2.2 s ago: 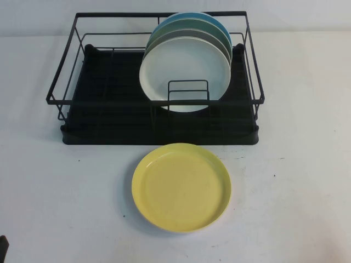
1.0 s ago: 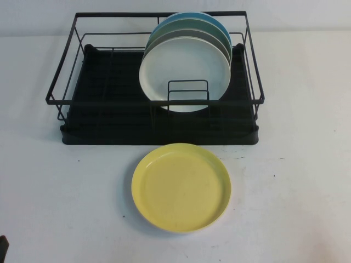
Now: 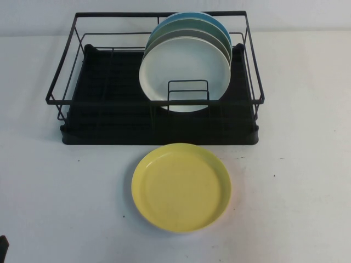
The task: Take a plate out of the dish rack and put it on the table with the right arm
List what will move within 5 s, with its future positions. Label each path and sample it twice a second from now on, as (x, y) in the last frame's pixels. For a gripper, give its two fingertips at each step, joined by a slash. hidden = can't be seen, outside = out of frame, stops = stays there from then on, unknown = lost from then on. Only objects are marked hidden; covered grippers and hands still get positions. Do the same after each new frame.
white plate: (185, 75) (185, 75) (185, 75) (185, 75) (185, 75) (185, 75) (185, 75) (184, 75) (181, 52) (178, 31) (177, 80)
robot's right gripper: outside (296, 28)/(296, 28) (220, 44)/(222, 43) (206, 51)/(217, 41) (206, 44)/(214, 28) (203, 49)/(212, 34) (202, 55)/(210, 40) (202, 59)/(210, 45) (208, 42)/(210, 39) outside (273, 14)/(276, 11)

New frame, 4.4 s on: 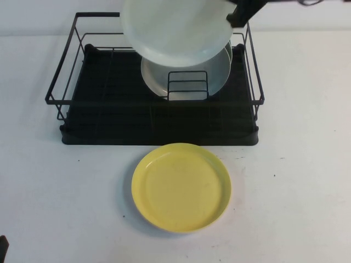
white plate: (178, 21) (177, 71) (176, 120) (175, 170) (177, 177) (178, 183) (177, 187) stops
robot's right gripper: outside outside (260, 125)/(264, 125) (217, 159)/(220, 159) (216, 167)/(219, 168) (212, 168)/(223, 170) (221, 156)/(242, 158) (279, 153)/(280, 153) (337, 209)/(337, 209) outside outside

